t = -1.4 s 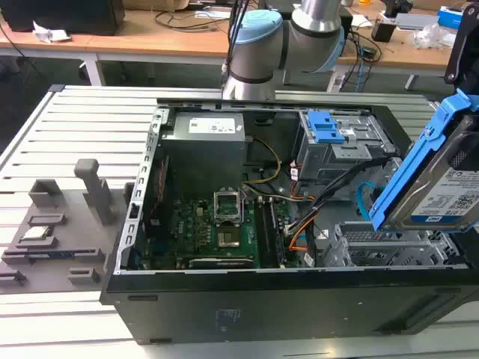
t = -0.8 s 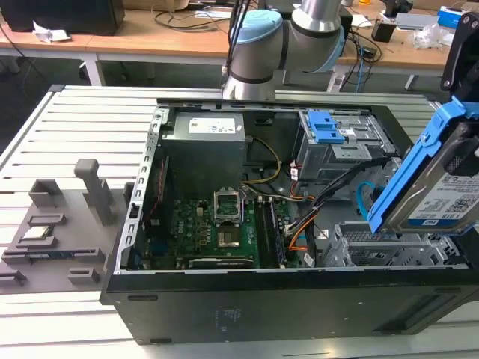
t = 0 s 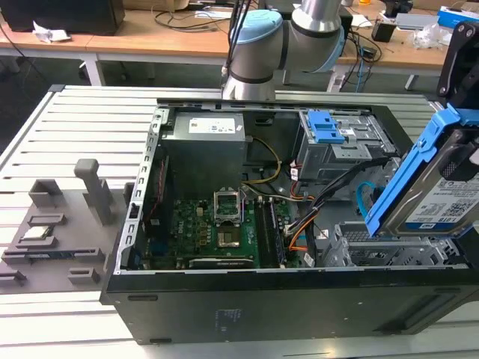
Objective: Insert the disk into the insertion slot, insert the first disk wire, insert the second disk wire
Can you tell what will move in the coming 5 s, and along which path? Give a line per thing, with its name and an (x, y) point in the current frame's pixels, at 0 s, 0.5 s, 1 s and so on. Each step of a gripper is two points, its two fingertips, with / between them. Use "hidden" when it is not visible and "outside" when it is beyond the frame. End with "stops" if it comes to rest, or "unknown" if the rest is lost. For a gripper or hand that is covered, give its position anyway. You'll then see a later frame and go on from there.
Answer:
hard disk in blue caddy: (449, 179) (445, 180) (442, 181) (438, 182) (434, 184) (429, 185) (424, 187) (419, 189) (413, 191) (408, 195) (404, 200)
black two-finger gripper: (440, 168)/(448, 177) (436, 169)/(444, 178) (433, 170)/(440, 179) (429, 171)/(437, 181) (425, 173)/(433, 182) (420, 174)/(427, 184) (414, 176)/(421, 186) (409, 178)/(416, 188) (403, 180)/(410, 190) (398, 185)/(405, 194) (395, 190)/(401, 199)

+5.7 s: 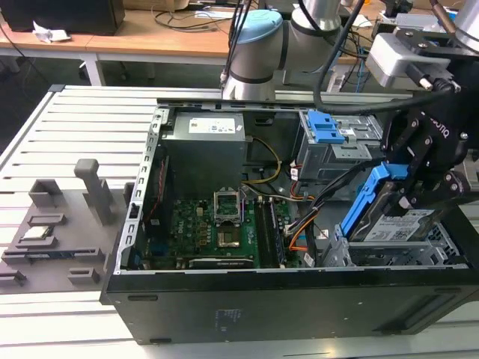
hard disk in blue caddy: (393, 213) (388, 219) (382, 232) (372, 253) stops
black two-finger gripper: (387, 203)/(392, 212) (383, 208)/(388, 218) (383, 205)/(388, 215) (382, 199)/(386, 209) (382, 202)/(385, 209) (382, 202)/(385, 209) (382, 202)/(385, 209) (382, 205)/(385, 212) (391, 205)/(394, 211) (400, 201)/(403, 207) (398, 190)/(401, 196)

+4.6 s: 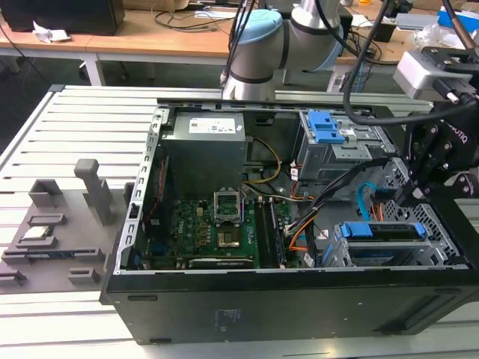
black two-finger gripper: (400, 198)/(403, 204) (397, 188)/(400, 194) (395, 183)/(401, 192) (394, 182)/(404, 196) (392, 182)/(402, 196) (390, 184)/(398, 197) (387, 185)/(396, 198) (387, 186)/(395, 199) (387, 188)/(394, 199) (388, 192)/(392, 198) (391, 202)/(394, 206)

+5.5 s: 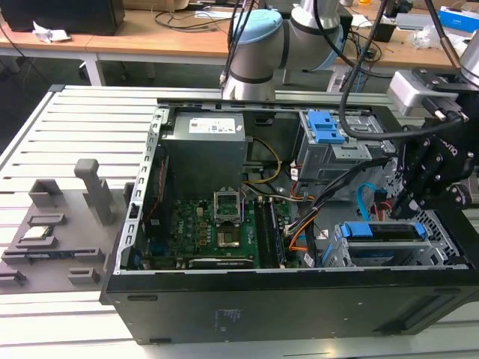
black two-finger gripper: (395, 212)/(398, 217) (396, 215)/(399, 219) (396, 217)/(399, 221) (396, 219)/(399, 224) (396, 221)/(399, 226) (396, 222)/(399, 227) (395, 223)/(398, 228) (396, 222)/(399, 228) (397, 217)/(403, 226) (399, 213)/(406, 225) (401, 208)/(408, 219)

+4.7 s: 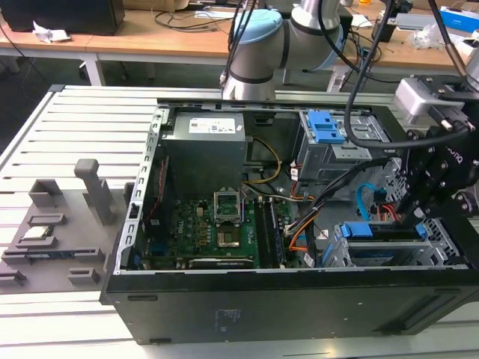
black two-finger gripper: (400, 211)/(407, 224) (403, 207)/(408, 215) (405, 203)/(409, 208) (405, 203)/(409, 207) (404, 201)/(411, 209) (403, 197)/(413, 212) (402, 191)/(412, 206) (393, 187)/(403, 201) (384, 188)/(393, 201) (374, 189)/(382, 203) (371, 193)/(378, 206)

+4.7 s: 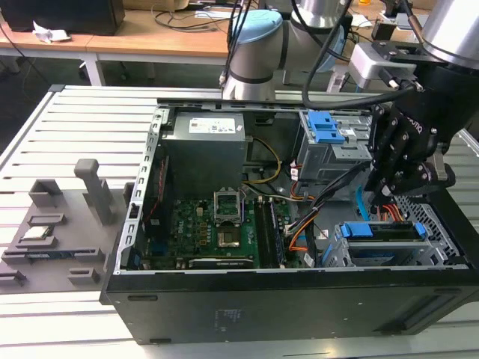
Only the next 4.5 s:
blue SATA data cable: (365, 197) (366, 199) (367, 201) (368, 203) (369, 204) stops
black two-finger gripper: (370, 189)/(378, 203) (371, 195)/(378, 207) (372, 201)/(379, 211) (374, 207)/(379, 215) (375, 213)/(379, 219) (377, 214)/(381, 221) (378, 212)/(384, 221) (380, 210)/(386, 221) (381, 208)/(389, 221) (382, 207)/(391, 221)

